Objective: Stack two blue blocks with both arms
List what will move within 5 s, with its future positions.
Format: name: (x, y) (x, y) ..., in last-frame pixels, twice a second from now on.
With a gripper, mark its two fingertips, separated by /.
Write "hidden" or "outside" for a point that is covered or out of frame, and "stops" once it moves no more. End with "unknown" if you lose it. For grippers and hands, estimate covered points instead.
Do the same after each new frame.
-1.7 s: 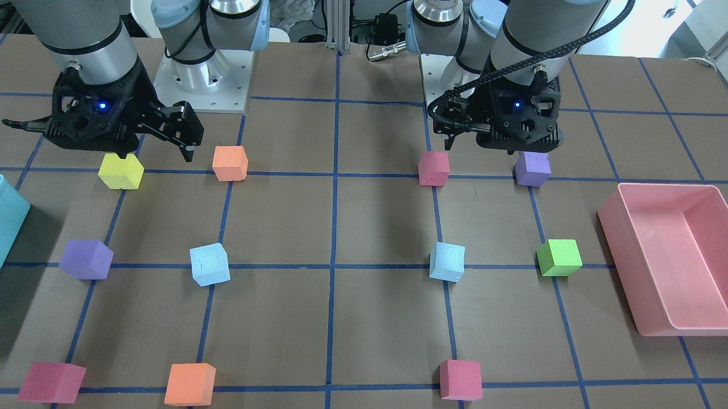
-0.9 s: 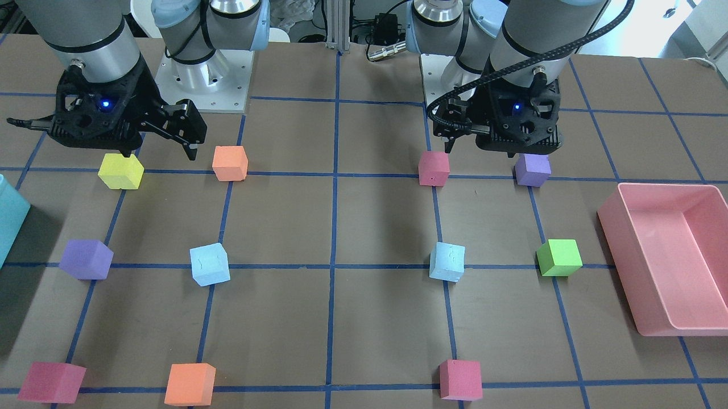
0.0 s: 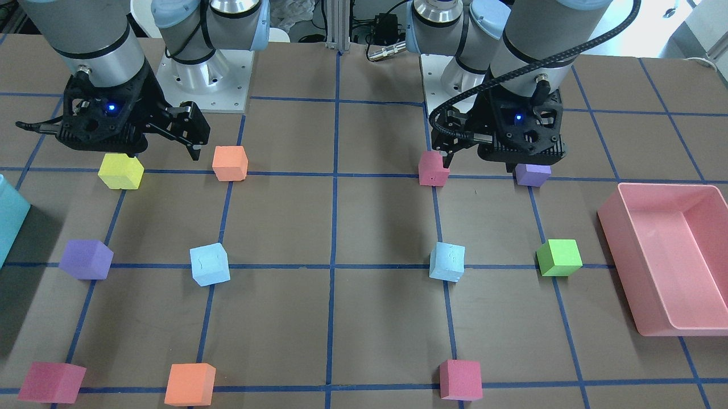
light blue block: (209, 264) (209, 264) (209, 264) (209, 264) (209, 264) (209, 264) (209, 264) (218, 272) (237, 290) (265, 300) (298, 307)
robot's left gripper: (505, 168)/(448, 164) (504, 168)/(447, 164) (503, 168)/(446, 164) (504, 169)/(448, 165) (504, 172)/(449, 169) (502, 191)/(450, 189) (482, 230)/(437, 228) (467, 253)/(426, 250) (460, 259)/(426, 255) (458, 265)/(433, 262) (465, 257)/(440, 254)
robot's right gripper: (195, 156)/(137, 153) (196, 156)/(137, 153) (195, 161)/(137, 159) (201, 229)/(146, 231) (219, 263)/(171, 272) (227, 259)/(182, 268) (229, 258)/(186, 267) (219, 263)/(193, 268) (236, 281)/(208, 282) (301, 307)/(276, 306) (328, 309)/(305, 308)

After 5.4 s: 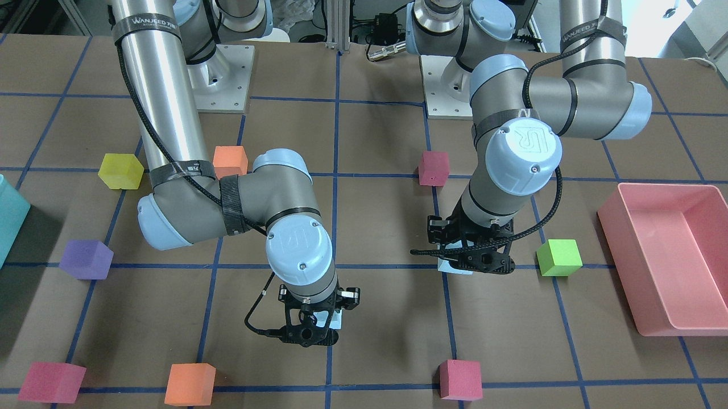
light blue block: (455, 256) (450, 262) (438, 271) (396, 285) (343, 293) (326, 297) stops
robot's left gripper: (469, 250)/(443, 247) (467, 252)/(441, 250) (452, 265)/(425, 264) (422, 279)/(395, 279) (369, 288)/(342, 287) (340, 285)/(313, 283) (337, 292)/(311, 290) (343, 295)/(317, 294) (341, 296)/(315, 295) (341, 298)/(313, 297) (349, 297)/(304, 295)
robot's right gripper: (336, 307)/(313, 306) (340, 308)/(311, 306) (345, 308)/(301, 305) (300, 302)/(251, 300) (225, 248)/(169, 243) (194, 188)/(136, 185) (182, 175)/(123, 169) (185, 166)/(127, 161) stops

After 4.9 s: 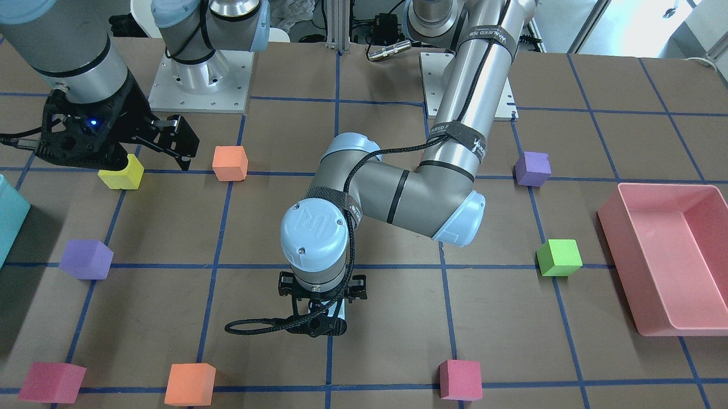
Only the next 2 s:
robot's left gripper: (349, 298)/(304, 296) (352, 282)/(304, 280) (389, 223)/(335, 220) (444, 183)/(389, 179) (474, 168)/(421, 166)

